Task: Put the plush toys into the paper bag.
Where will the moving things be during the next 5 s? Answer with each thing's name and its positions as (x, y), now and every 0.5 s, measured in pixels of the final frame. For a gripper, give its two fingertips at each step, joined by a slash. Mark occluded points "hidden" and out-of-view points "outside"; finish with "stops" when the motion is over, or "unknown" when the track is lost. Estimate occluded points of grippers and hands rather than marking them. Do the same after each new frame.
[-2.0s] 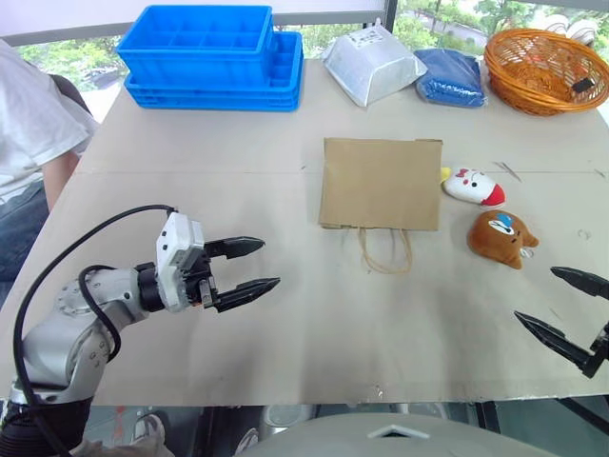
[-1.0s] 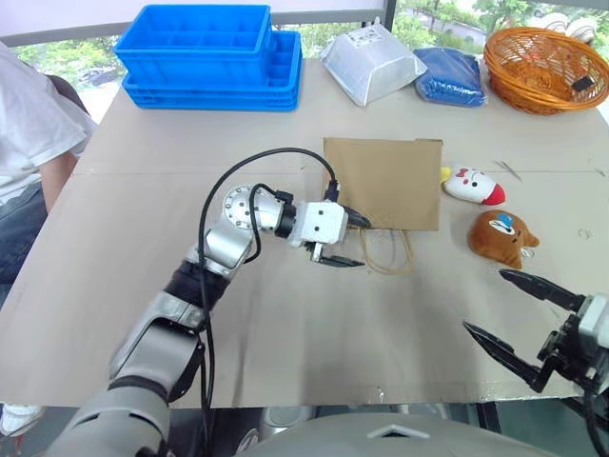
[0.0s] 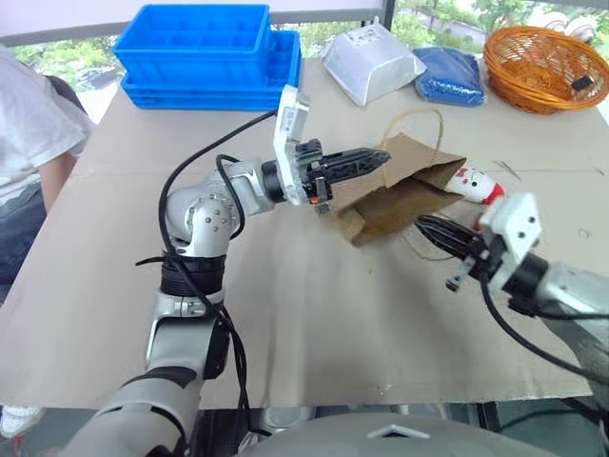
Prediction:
brown paper bag: (384, 188) (331, 200) (303, 209) (291, 203) (301, 204) (318, 208) (320, 208) (314, 207) (306, 205) (298, 201) (302, 207)
brown bear plush toy: (501, 237) (501, 237) (501, 237) (501, 237) (501, 237) (501, 237) (498, 236) (444, 193) (381, 208) (329, 213) hidden
left gripper: (389, 154)/(389, 157) (381, 143)/(381, 147) (364, 140)/(364, 144) (335, 131)/(336, 135) (349, 171)/(350, 176) (362, 181)/(364, 185) (360, 189)/(361, 193) (351, 186)/(352, 189) (353, 179)/(354, 183) (349, 175)/(351, 179) (349, 183)/(351, 187)
right gripper: (418, 218)/(415, 222) (359, 229)/(358, 233) (351, 247)/(351, 249) (356, 236)/(351, 245) (376, 214)/(361, 234) (485, 205)/(455, 234) (501, 217)/(490, 239) (451, 189)/(446, 200) (385, 197)/(380, 213) (327, 207)/(325, 220) (390, 184)/(383, 213)

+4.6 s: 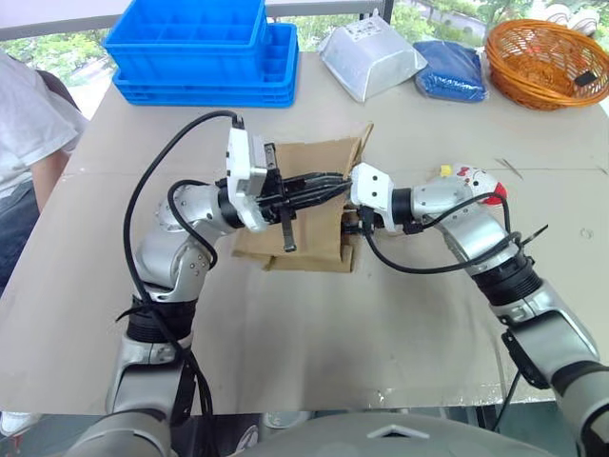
brown paper bag: (298, 205) (303, 208) (307, 210) (308, 210) (284, 220) (281, 235) (285, 242) (301, 224) (334, 205) (372, 205) (389, 204)
white and red plush toy: (472, 186) (471, 184) (455, 188) (382, 213) hidden (310, 219) (311, 221) (318, 197) (343, 173) (390, 177) (409, 179)
left gripper: (350, 179)/(352, 183) (349, 184)/(351, 188) (348, 187)/(350, 191) (348, 182)/(350, 186) (349, 176)/(351, 180) (341, 186)/(343, 191) (331, 199)/(333, 202) (313, 162)/(314, 166) (307, 122)/(308, 125) (330, 118)/(331, 122) (337, 125)/(337, 134)
right gripper: (324, 193)/(322, 230) (407, 181)/(399, 209) (460, 177)/(449, 197) (393, 203)/(389, 218) (321, 206)/(320, 219) (330, 194)/(326, 225) (376, 198)/(362, 229) (390, 163)/(381, 176) (390, 130)/(389, 134) (386, 156)/(385, 160) (391, 181)/(390, 187)

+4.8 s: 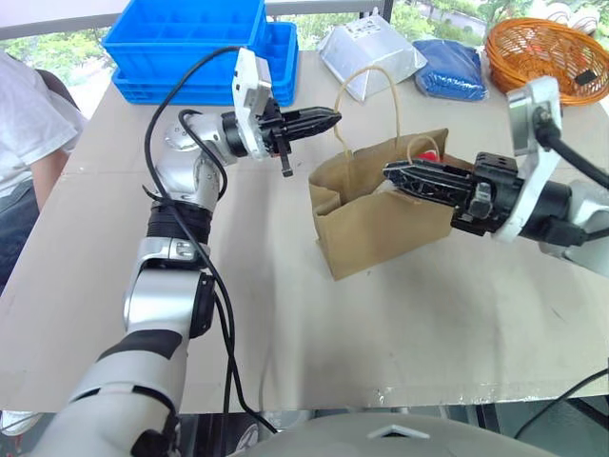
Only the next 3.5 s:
brown paper bag: (387, 203) (392, 206) (397, 209) (400, 211) (398, 199) (403, 191) (395, 189) (350, 186)
white and red plush toy: (407, 176) (412, 183) (416, 190) (419, 194) (413, 173) (420, 165) (417, 166) (383, 172)
left gripper: (341, 113)/(341, 117) (332, 144)/(333, 160) (323, 174)/(325, 203) (322, 200)/(324, 239) (336, 212)/(341, 254) (355, 193)/(363, 225) (362, 193)/(366, 198) (320, 186)/(324, 189)
right gripper: (383, 169)/(383, 172) (403, 200)/(401, 208) (422, 231)/(419, 244) (397, 267)/(396, 274) (353, 241)/(352, 246) (344, 237)/(343, 243) (367, 244)/(361, 259) (442, 239)/(419, 291)

